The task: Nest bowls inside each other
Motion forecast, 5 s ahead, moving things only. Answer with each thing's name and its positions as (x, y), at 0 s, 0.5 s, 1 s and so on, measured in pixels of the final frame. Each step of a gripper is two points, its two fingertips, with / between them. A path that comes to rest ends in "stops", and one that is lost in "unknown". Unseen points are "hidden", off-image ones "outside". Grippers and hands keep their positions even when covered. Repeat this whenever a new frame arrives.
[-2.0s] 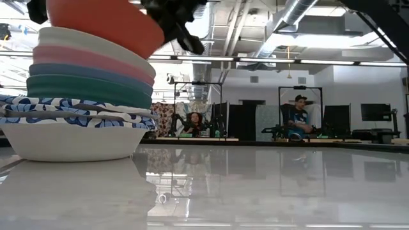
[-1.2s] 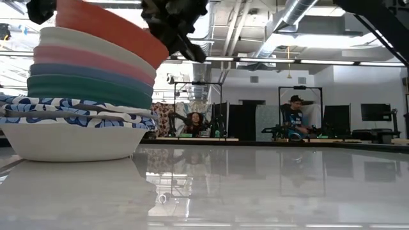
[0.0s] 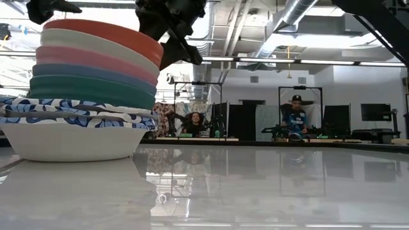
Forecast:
robot's left gripper: (82, 10)/outside (81, 8)/outside (80, 6)/outside (78, 10)/outside (73, 6)/outside outside outside outside outside outside outside
robot's right gripper: (135, 60)/(150, 74) (133, 49)/(145, 62) (106, 13)/(117, 28) (60, 15)/(70, 25) outside outside outside outside stops

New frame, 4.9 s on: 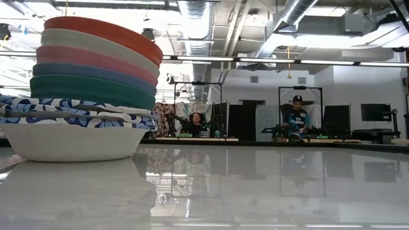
light orange bowl: hidden hidden hidden (135, 7) (135, 7) (136, 8) (137, 8) (141, 9) (147, 10) (146, 6) (141, 4)
robot's left gripper: outside outside outside (119, 1)/(119, 1) (122, 3)/(122, 3) (121, 2)/(121, 2) (121, 1)/(121, 1) (124, 3)/(127, 3) outside outside outside
robot's right gripper: outside outside outside outside outside outside outside outside (168, 8)/(168, 8) (161, 7)/(161, 7) (153, 18)/(153, 18)

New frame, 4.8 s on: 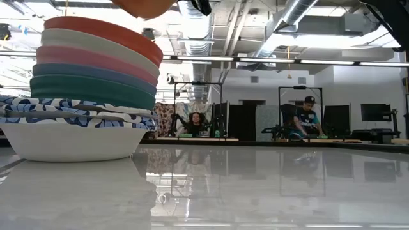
light orange bowl: (144, 1) (136, 7) (128, 13) (120, 19) (115, 29) (109, 36) (111, 44) (114, 48) (114, 48) (113, 47) (110, 33)
robot's right gripper: (158, 2)/(159, 3) (148, 23)/(148, 23) (145, 37)/(145, 37) (151, 41)/(151, 41) (146, 54)/(146, 54) (144, 51)/(147, 54) (132, 16)/(140, 29) outside (141, 12)/(141, 13) (140, 32)/(140, 32) (132, 43)/(133, 44)

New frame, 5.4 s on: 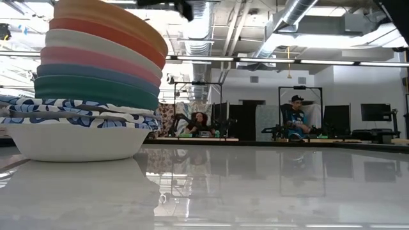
robot's right gripper: (136, 2)/(137, 3) (214, 15)/(214, 15) outside outside outside outside outside outside outside (327, 20)/(325, 22) (324, 32)/(323, 35)

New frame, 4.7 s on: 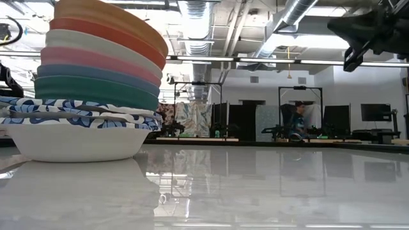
robot's left gripper: outside outside outside outside (15, 18)/(15, 18) stops
robot's right gripper: (326, 23)/(324, 26) (324, 39)/(322, 42) (324, 56)/(322, 58) stops

